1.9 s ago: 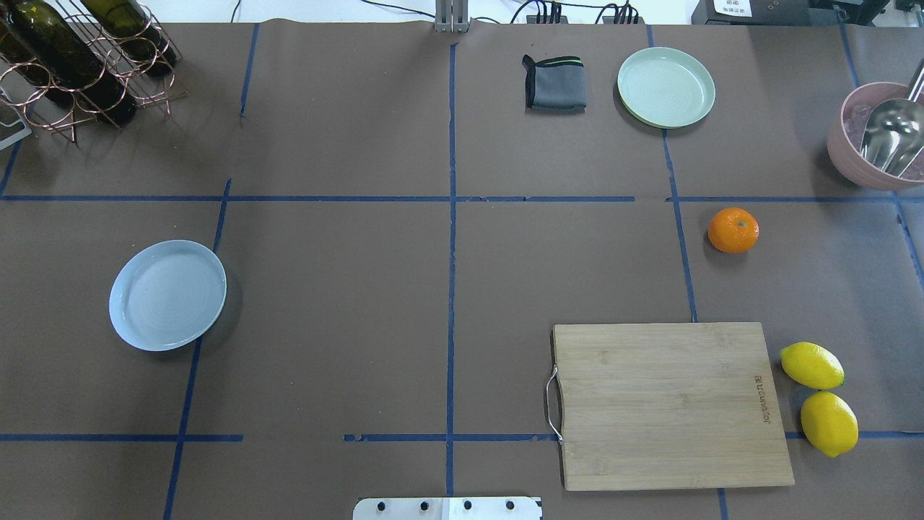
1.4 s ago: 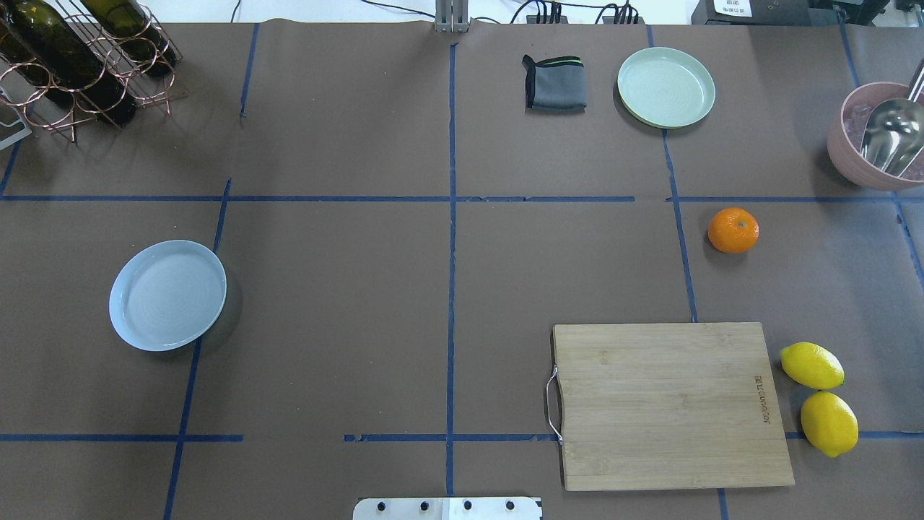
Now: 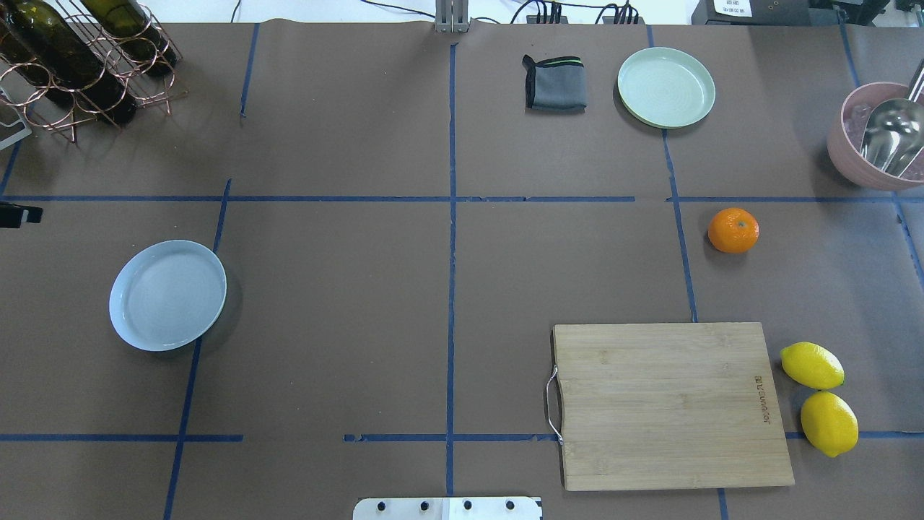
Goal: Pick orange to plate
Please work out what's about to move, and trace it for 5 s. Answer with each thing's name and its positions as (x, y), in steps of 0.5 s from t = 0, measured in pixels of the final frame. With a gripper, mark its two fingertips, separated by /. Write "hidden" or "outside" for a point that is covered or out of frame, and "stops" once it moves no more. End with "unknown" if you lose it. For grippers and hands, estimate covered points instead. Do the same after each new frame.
light blue plate: (167, 295) (167, 295) (167, 295) (168, 295) (170, 295) (229, 273) (339, 240) (429, 226) (450, 235) stops
robot's left gripper: outside/(37, 213) (81, 241)/(110, 243) (103, 264)/(130, 266) (117, 276)/(140, 278) (135, 280)/(137, 280) (177, 262)/(178, 262) (297, 208)/(298, 208) (384, 208)/(385, 208) (404, 221)/(405, 221) (387, 216)/(414, 220) (297, 180)/(345, 194)

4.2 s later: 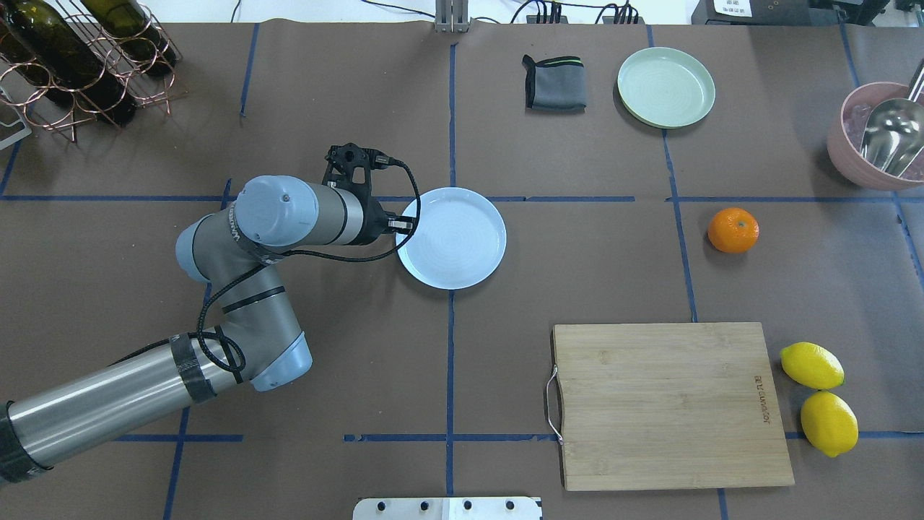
orange: (733, 230) (733, 230) (733, 230) (733, 230) (733, 230) (733, 230) (733, 230) (733, 230) (733, 230) (732, 230) (694, 219)
robot's left gripper: (402, 221)/(407, 222) (357, 201)/(400, 211) (229, 175)/(281, 187) (103, 149)/(159, 160) outside outside outside stops
robot's right gripper: outside outside outside outside (890, 179)/outside (788, 156)/(826, 133) (738, 187)/(785, 168) (714, 222)/(760, 207) (713, 233)/(759, 217) (709, 239)/(754, 222) (704, 238)/(741, 224)

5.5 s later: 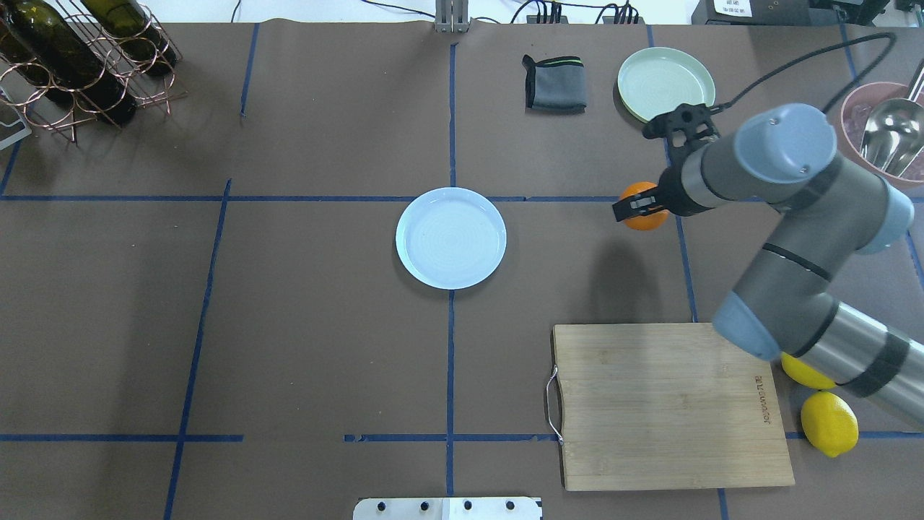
orange: (644, 205) (532, 208) (473, 225) (449, 234) stops
robot's right gripper: (620, 214)/(660, 202) (491, 211)/(535, 205) (431, 225)/(474, 222) (433, 236)/(474, 233) (428, 233)/(475, 230) (438, 198)/(492, 194) (573, 147)/(627, 132) (796, 127)/(844, 102) outside outside outside

